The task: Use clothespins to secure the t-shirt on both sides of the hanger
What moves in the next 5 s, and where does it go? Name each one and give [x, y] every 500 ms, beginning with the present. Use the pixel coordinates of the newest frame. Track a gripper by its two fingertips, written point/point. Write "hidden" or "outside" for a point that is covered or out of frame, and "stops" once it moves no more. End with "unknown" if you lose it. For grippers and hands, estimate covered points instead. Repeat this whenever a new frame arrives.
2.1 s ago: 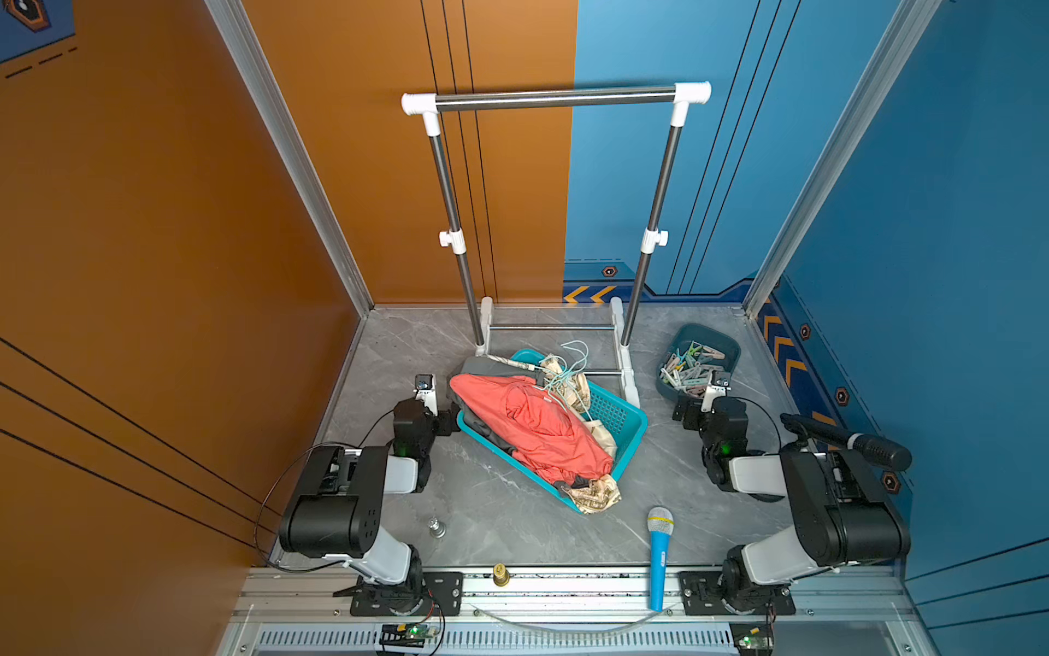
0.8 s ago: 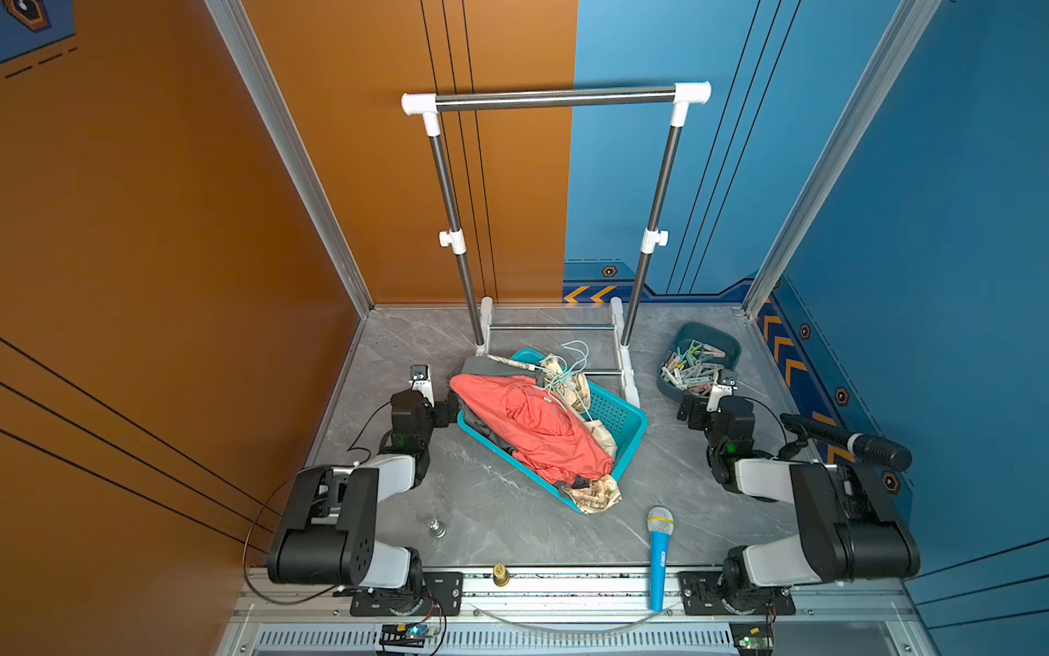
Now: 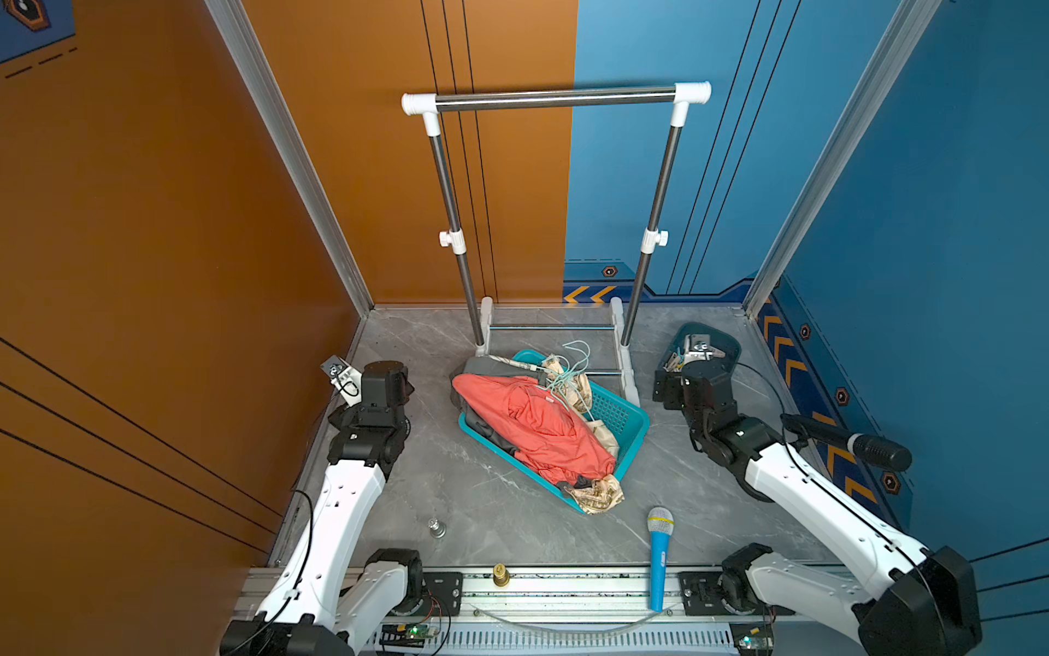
white wire hanger: [538, 380] [538, 380] [538, 380] [538, 379] [542, 369] [546, 367] [552, 367] [555, 365] [538, 352] [531, 362] [530, 363]
robot's left gripper: [346, 407]/[384, 375] [435, 383]/[469, 372] [478, 371]/[514, 365] [488, 359]/[526, 352] [515, 353]/[553, 351] [542, 363]/[574, 363] [565, 357]/[574, 358] [575, 354]/[578, 355] [545, 318]/[547, 319] [538, 335]/[540, 335] [536, 334]/[538, 334]
robot's right gripper: [661, 370]/[705, 372] [597, 416]/[605, 413] [564, 417]/[576, 411] [567, 415]/[568, 414] [572, 398]/[572, 398] [571, 398]/[572, 398] [574, 397]/[575, 396] [606, 368]/[625, 363] [698, 354]/[722, 359] [677, 371]/[699, 376] [677, 363]/[691, 367]

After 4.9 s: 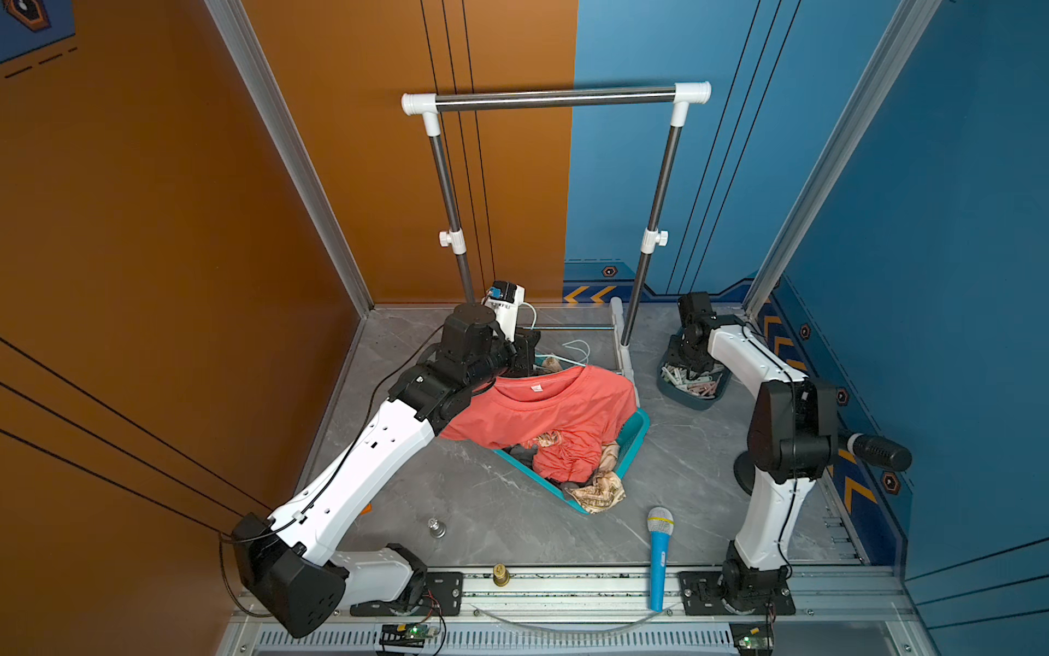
grey clothespin: hidden hidden hidden hidden hidden [692, 374] [681, 418] [678, 442] [683, 459] [689, 473] [690, 475]
robot's right gripper: [676, 361]/[690, 364] [689, 365]/[707, 371] [683, 368]/[698, 373] [686, 366]/[694, 368] [692, 351]/[698, 353] [698, 361]/[706, 363] [673, 429]/[681, 430] [671, 435]/[686, 438] [691, 462]/[691, 462] [668, 458]/[669, 459] [675, 433]/[676, 433]

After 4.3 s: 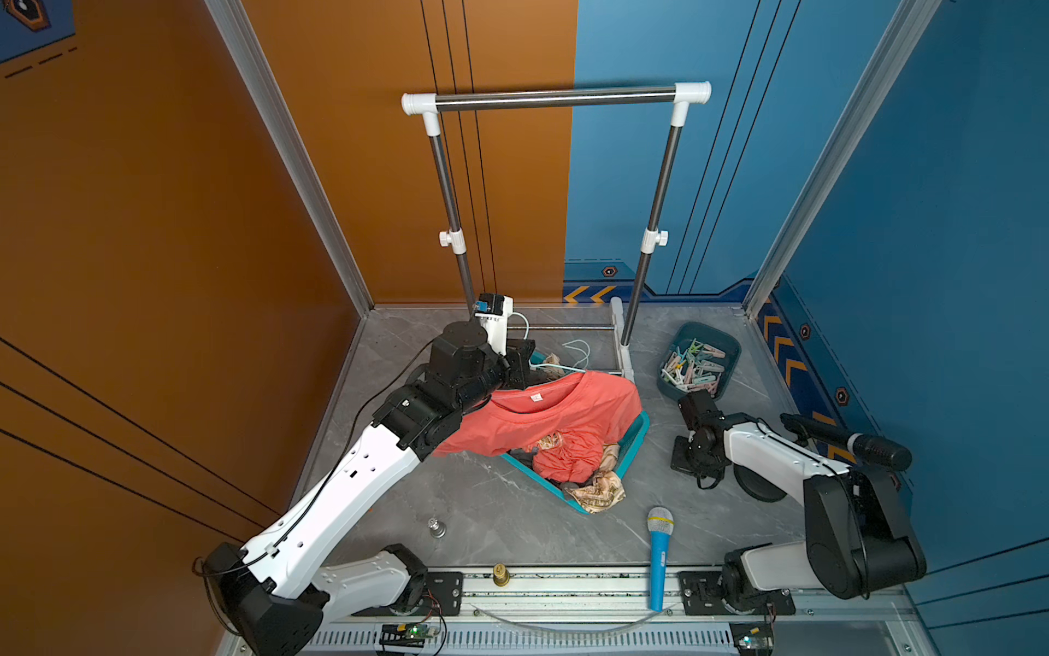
grey clothespin: [688, 472] [689, 474] [691, 476] [692, 477] [692, 477] [692, 477] [692, 477] [691, 475] [689, 469] [684, 424] [667, 371]
robot's right gripper: [686, 470]/[687, 470] [664, 440]/[665, 440] [681, 429]/[682, 429] [689, 440]/[690, 441] [684, 443]/[713, 457] [684, 464]/[704, 474] [678, 456]/[699, 467] [681, 465]/[696, 473] [684, 464]/[693, 468] [681, 409]/[686, 412] [674, 351]/[676, 353]

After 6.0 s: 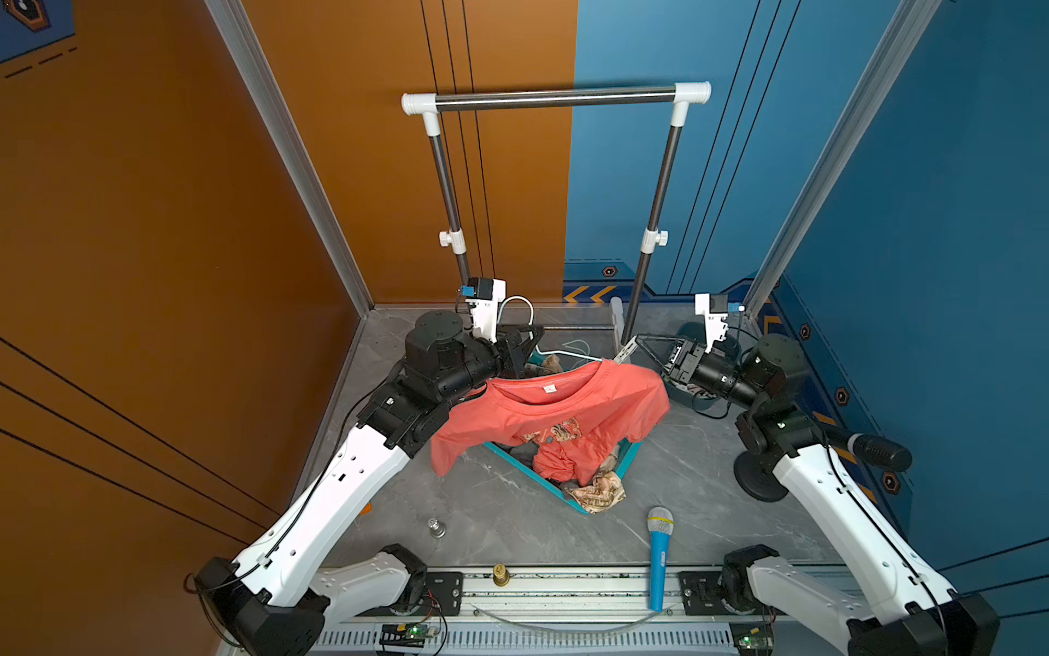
coral red t-shirt: [552, 415] [552, 415] [552, 417] [551, 420] [551, 421] [543, 408] [537, 398] stops
white wire hanger: [536, 359] [536, 359] [535, 360] [534, 361] [536, 362] [523, 346] [515, 333] stops
grey clothespin: [626, 351] [632, 352] [632, 358] [626, 367] [623, 375] [609, 341] [591, 306] [580, 289] [581, 291] stops
robot's left gripper: [540, 329]/[542, 329] [541, 329]/[542, 329] [540, 328]/[542, 329] [542, 328]/[544, 328] [544, 328]/[545, 328] [536, 320]/[537, 320] [506, 301]/[508, 300] stops
robot's right gripper: [637, 339]/[638, 339] [650, 337]/[650, 337] [644, 347]/[644, 347] [636, 354]/[636, 354] [629, 357]/[629, 357] [635, 356]/[638, 352] [681, 350]/[698, 354] [702, 381]/[717, 386] [689, 368]/[697, 371] stops

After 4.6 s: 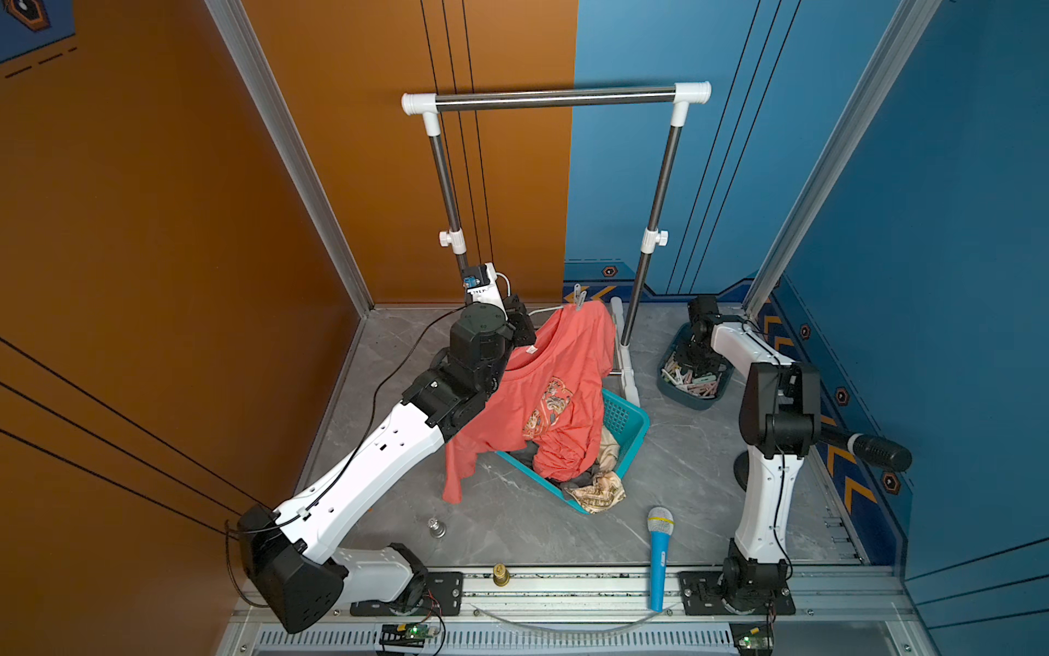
coral red t-shirt: [536, 397] [536, 397] [530, 407] stops
white wire hanger: [518, 331] [518, 331] [511, 346] [506, 352] stops
grey clothespin: [579, 297] [579, 298] [571, 313] [567, 319] stops
pink clothespin: [690, 367] [690, 367] [690, 367] [690, 367] [690, 367] [690, 365] [695, 354] [700, 405] [685, 451] stops
robot's left gripper: [514, 297]/[516, 296] [514, 298]/[516, 298] [505, 313]/[507, 313] [497, 321]/[499, 321] stops
robot's right gripper: [688, 366]/[696, 368] [690, 361]/[694, 363] [704, 343]/[706, 344] [690, 368]/[696, 370] [686, 356]/[691, 358] [686, 358]/[687, 359] [696, 339]/[697, 339] [706, 377]/[707, 377] [680, 431]/[682, 431] [670, 441]/[696, 448] [676, 444]/[685, 448]

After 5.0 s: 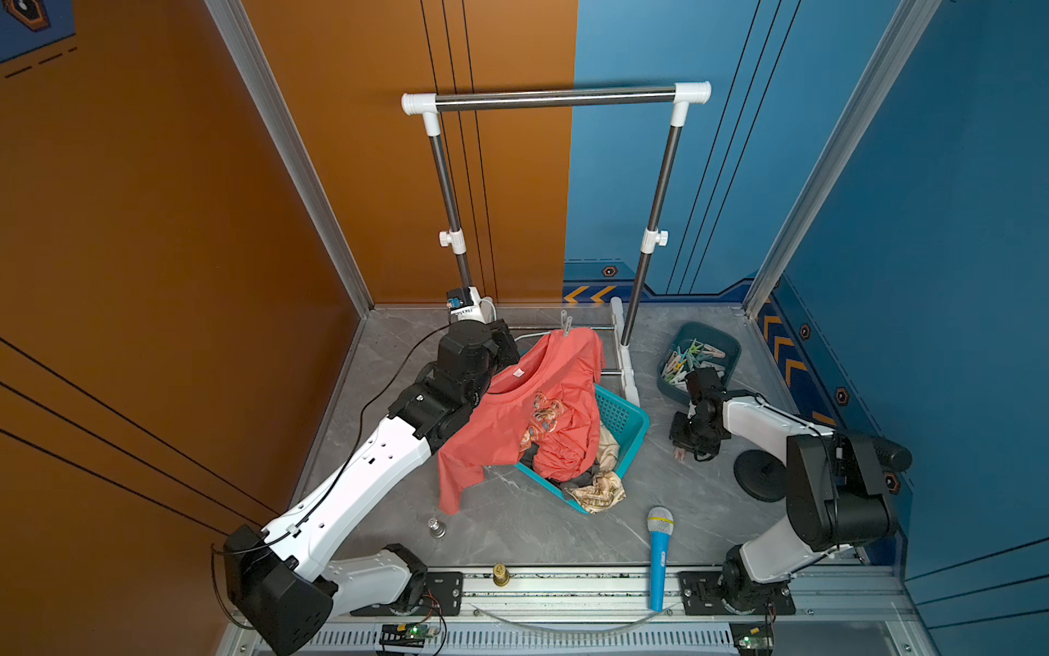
coral red t-shirt: [524, 413] [527, 409] [538, 406] [546, 405] [548, 403] [548, 402] [546, 402] [547, 400] [547, 403] [539, 397] [528, 389]
white wire hanger: [505, 354] [506, 349] [512, 347] [521, 348] [527, 346] [529, 344] [529, 343] [529, 341] [528, 346] [508, 335] [502, 325]
grey clothespin: [566, 323] [561, 316] [555, 305] [545, 298] [541, 292] [541, 289] [542, 287] [541, 287] [543, 294] [543, 287] [580, 297]
pink clothespin: [680, 453] [677, 445] [667, 414] [620, 398] [565, 398] [538, 399] [525, 401] hidden hidden [490, 410] [446, 384]
robot's left gripper: [501, 323]/[502, 322] [498, 322]/[500, 321] [500, 322]/[502, 322] [498, 325]/[500, 324] [493, 314]/[495, 312] [500, 317]/[501, 315] [500, 316]/[501, 314] [499, 317]/[500, 315] [498, 322]/[500, 320] [486, 312]/[487, 310] [502, 294]/[503, 293]
robot's right gripper: [676, 444]/[685, 448] [677, 439]/[684, 442] [680, 401]/[687, 402] [600, 406]/[608, 403] [563, 415]/[571, 411] [532, 406]/[540, 401] [517, 407]/[526, 403] [515, 403]/[524, 399] [515, 407]/[543, 396] [636, 350]/[667, 349] [602, 358]/[627, 345]

